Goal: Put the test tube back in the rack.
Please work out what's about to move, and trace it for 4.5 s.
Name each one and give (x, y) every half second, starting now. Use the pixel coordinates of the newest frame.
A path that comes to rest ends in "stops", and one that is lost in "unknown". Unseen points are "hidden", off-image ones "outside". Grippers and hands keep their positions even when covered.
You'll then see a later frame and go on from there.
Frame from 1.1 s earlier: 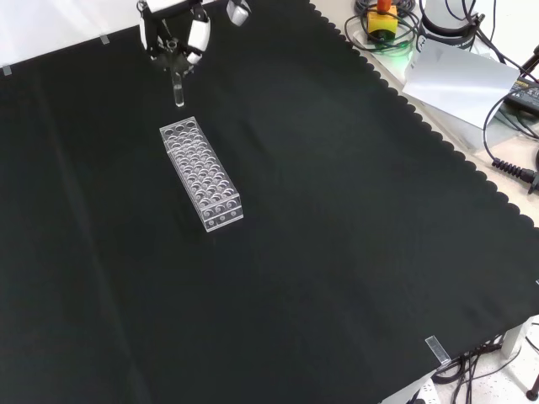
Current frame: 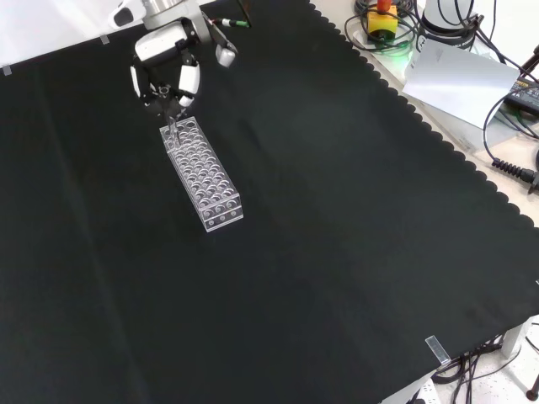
clear glass test tube: (171, 119) (170, 127) (173, 130) (175, 135) (180, 143) (185, 152) (184, 156) stops
robot's hand: (168, 113) (167, 120) (169, 124) (172, 130) (174, 136) (181, 147) (176, 155) (183, 160) (158, 152) (163, 125)

